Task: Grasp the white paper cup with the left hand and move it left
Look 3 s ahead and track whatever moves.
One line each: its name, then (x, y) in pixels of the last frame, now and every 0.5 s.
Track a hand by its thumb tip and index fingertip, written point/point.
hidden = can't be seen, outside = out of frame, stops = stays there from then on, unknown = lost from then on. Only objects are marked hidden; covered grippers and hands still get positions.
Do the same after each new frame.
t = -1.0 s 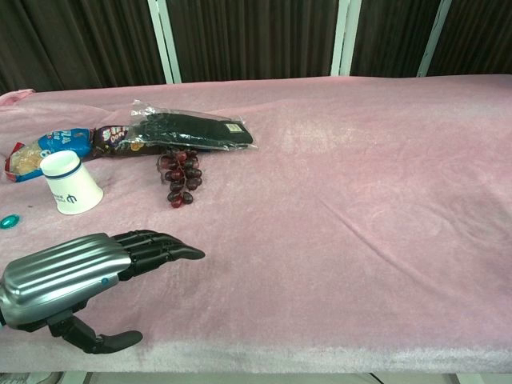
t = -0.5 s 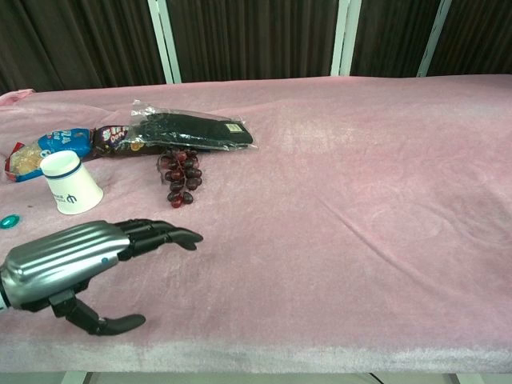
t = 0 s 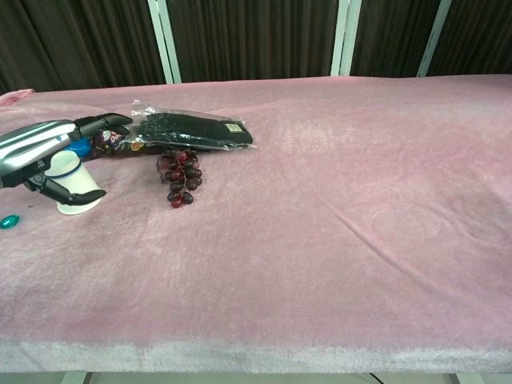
white paper cup: (70, 184) (70, 184) (67, 183) (30, 185) (8, 194) (10, 201) (10, 202)
left robot hand: (105, 193)/(131, 121) (74, 194)/(104, 152) (70, 192)/(90, 161) (31, 196)/(50, 163) (6, 205)/(28, 168) (1, 213)/(25, 152) outside

